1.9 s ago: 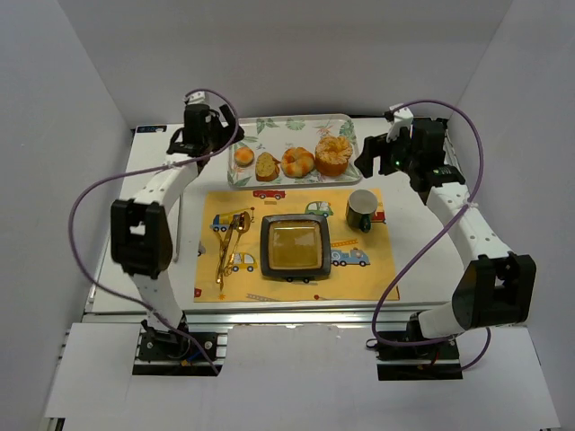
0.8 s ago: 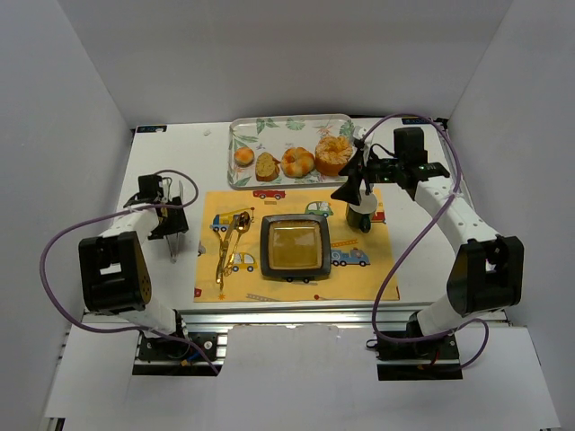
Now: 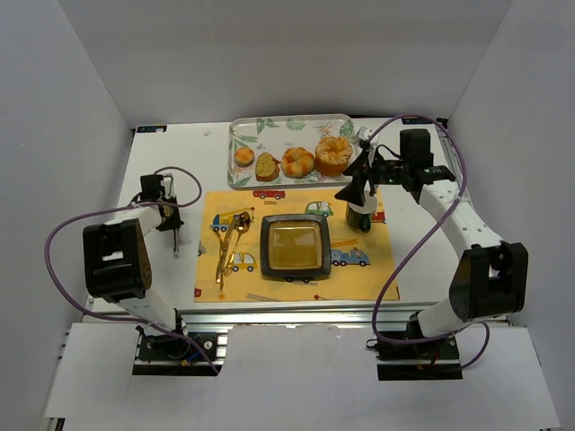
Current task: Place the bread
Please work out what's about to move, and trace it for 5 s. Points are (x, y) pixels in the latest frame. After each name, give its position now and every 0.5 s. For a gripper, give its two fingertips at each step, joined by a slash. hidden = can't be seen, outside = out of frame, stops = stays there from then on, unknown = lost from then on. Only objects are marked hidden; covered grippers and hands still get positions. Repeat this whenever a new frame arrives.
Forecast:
metal tongs: (174, 216) (222, 166) (242, 167) (240, 168) (238, 172) (239, 176) (243, 178) (247, 182) (262, 229) (267, 245) (273, 213)
bread slice: (267, 167) (267, 167) (267, 167) (265, 166) (265, 166) (265, 166) (268, 166) (278, 163) (300, 217) (309, 239) (309, 240)
robot's left gripper: (176, 226)/(177, 226) (224, 178)/(228, 176) (242, 176)/(248, 173) (238, 177)/(245, 174) (236, 180)/(243, 177) (235, 184)/(243, 182) (243, 186)/(246, 185) (247, 182)/(249, 180) (265, 245)/(268, 244) (263, 254)/(272, 253) (268, 220)/(275, 218)
robot's right gripper: (334, 195)/(342, 174) (338, 191)/(347, 170) (340, 192)/(350, 171) (341, 191)/(351, 170) (342, 191)/(352, 170) (342, 191)/(352, 170) (342, 191)/(352, 170) (346, 186)/(356, 166) stops

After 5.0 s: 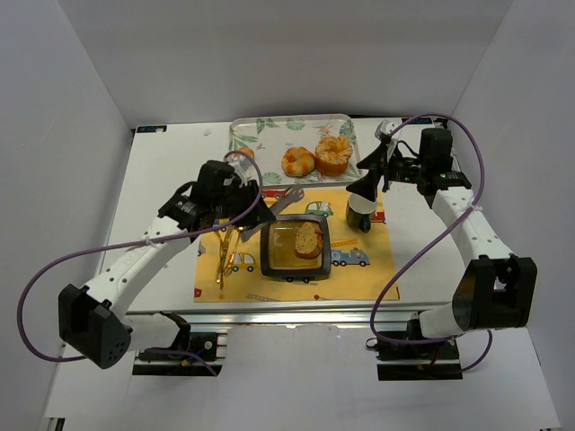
metal tongs: (273, 212) (301, 160) (302, 153) (303, 158) (305, 162) (302, 154) (282, 149) (262, 215) (257, 235) (250, 230) (243, 224)
large round orange bread: (333, 155) (333, 155) (333, 155) (333, 155) (333, 154) (329, 146) (315, 134) (300, 199) (297, 221) (294, 223) (291, 224)
robot's left gripper: (268, 220)/(275, 218) (297, 171)/(305, 168) (295, 162)/(305, 159) (298, 167)/(308, 164) (304, 172)/(307, 171) (302, 156)/(304, 155) (284, 154)/(286, 152) (260, 224)/(262, 222) (256, 245)/(260, 242) (250, 248)/(260, 242) (242, 240)/(252, 234)
robot's right gripper: (346, 187)/(356, 166) (350, 180)/(362, 159) (354, 181)/(367, 161) stops

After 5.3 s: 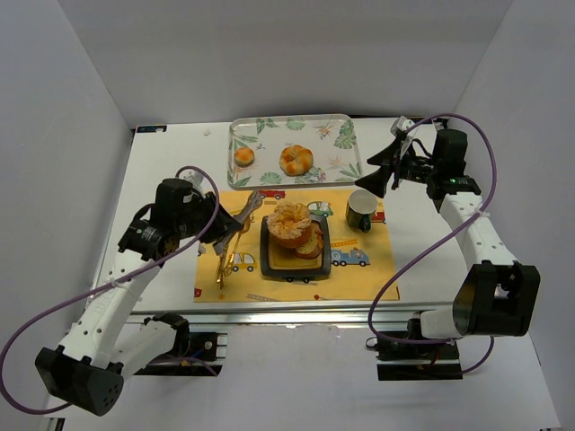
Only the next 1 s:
metal tongs: (239, 221) (205, 220) (174, 224)
robot's left gripper: (236, 228)/(241, 226) (191, 220)/(191, 220) (173, 227)/(181, 226)
robot's right gripper: (355, 181)/(366, 161) (346, 189)/(356, 167) (340, 187)/(356, 168)

